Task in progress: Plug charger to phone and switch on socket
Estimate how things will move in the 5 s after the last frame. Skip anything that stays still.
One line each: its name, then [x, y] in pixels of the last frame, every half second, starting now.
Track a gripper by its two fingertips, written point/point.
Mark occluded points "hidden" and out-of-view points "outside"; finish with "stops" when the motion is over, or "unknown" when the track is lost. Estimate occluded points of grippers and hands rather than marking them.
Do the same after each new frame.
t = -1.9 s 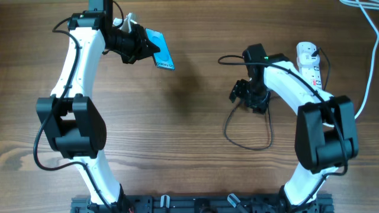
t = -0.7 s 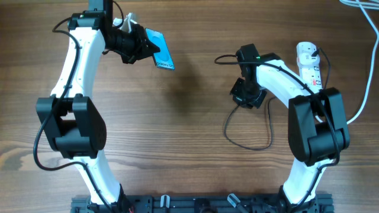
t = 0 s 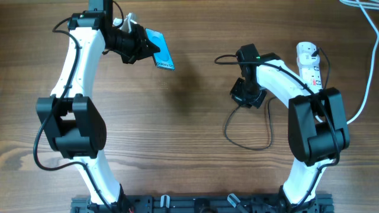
blue-screen smartphone: [160, 49] [160, 49] [164, 42] [173, 28] [195, 32] [196, 34] [196, 34] [203, 37] stops
black charging cable: [269, 115] [270, 115] [266, 112] [258, 106] [242, 103] [240, 99] stops
robot's left gripper: [158, 51]/[159, 51] [158, 51]/[159, 51] [159, 50]/[160, 50] [169, 30]/[170, 30] [192, 35]/[192, 35] [193, 37]/[193, 37] [194, 37]/[194, 37] [200, 40]/[200, 40] stops
robot's right gripper: [240, 104]/[243, 105] [240, 104]/[243, 105] [241, 104]/[241, 104] [220, 85]/[220, 85] [200, 93]/[200, 93] [199, 81]/[200, 81] stops

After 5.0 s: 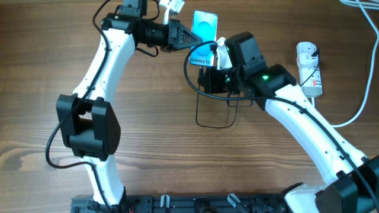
blue-screen smartphone: [204, 38] [204, 38] [204, 38] [203, 38] [203, 37] [203, 37] [199, 41] [193, 49] [187, 56] [187, 69] [190, 73]
black charging cable: [239, 98] [239, 98] [239, 98] [239, 98] [239, 98] [239, 98] [238, 99] [237, 101] [236, 103] [238, 106] [240, 108]
robot's left gripper: [200, 41]/[200, 41] [201, 42]/[201, 41] [201, 41]/[201, 41] [201, 42]/[201, 41] [201, 41]/[201, 41] [201, 41]/[201, 41] [199, 40]/[199, 40] [199, 42]/[199, 42] [186, 53]/[186, 53] [190, 75]/[190, 75] [190, 78]/[191, 78]
robot's right gripper: [199, 80]/[200, 80] [199, 81]/[199, 81] [199, 80]/[200, 80] [199, 79]/[199, 79] [199, 79]/[199, 79] [199, 77]/[199, 77] [198, 74]/[199, 74] [195, 70]/[205, 69] [196, 78]/[223, 80] [205, 76]/[233, 81] [205, 77]/[233, 82]

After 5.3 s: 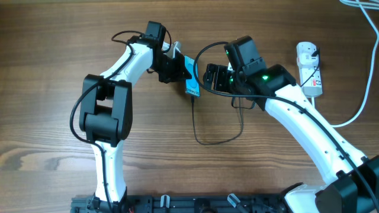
robot's left gripper: [190, 78]/[191, 78] [189, 79]/[191, 78] [186, 81]/[190, 79] [180, 82]/[186, 80] [178, 82]/[185, 80] [177, 82]/[187, 78] [170, 81]/[182, 77] [140, 50]/[156, 43] [120, 49]/[148, 37] stops
robot's right gripper: [205, 77]/[233, 82] [205, 77]/[233, 82] [205, 78]/[233, 82] [205, 78]/[234, 83] [205, 78]/[234, 83] [206, 81]/[235, 85] [207, 81]/[235, 86] [209, 86]/[238, 90] [206, 76]/[234, 81] [267, 55]/[296, 67] [291, 62]/[320, 77]

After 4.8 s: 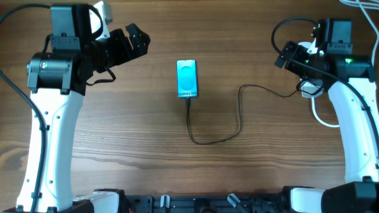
robot's right gripper: [280, 57]/[308, 72] [310, 62]/[339, 80] [313, 56]/[342, 74] [336, 53]/[364, 75] [336, 57]/[361, 78] [331, 58]/[355, 78] [328, 61]/[352, 80] [336, 62]/[361, 79] [322, 68]/[345, 84] [318, 68]/[340, 85] [320, 69]/[341, 86]

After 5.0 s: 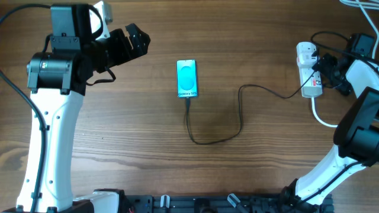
robot's right gripper: [320, 69]/[341, 86] [318, 68]/[340, 85] [316, 69]/[338, 85] [315, 74]/[336, 92] [323, 71]/[346, 91] [298, 67]/[326, 83] [272, 83]/[302, 92] [268, 84]/[297, 94] [273, 90]/[303, 95] [271, 106]/[303, 104] [268, 109]/[298, 104]

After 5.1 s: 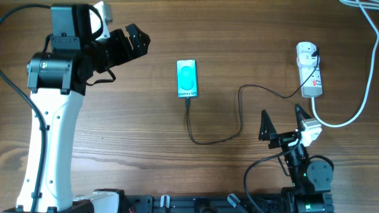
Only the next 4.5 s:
robot's left gripper: [120, 51]/[148, 39] [120, 51]/[148, 39] [120, 51]/[148, 39] [120, 51]/[148, 39] [120, 51]/[148, 39] [119, 51]/[147, 40] [107, 98]/[137, 86] [104, 119]/[133, 111] [107, 110]/[135, 107] [92, 112]/[121, 107]

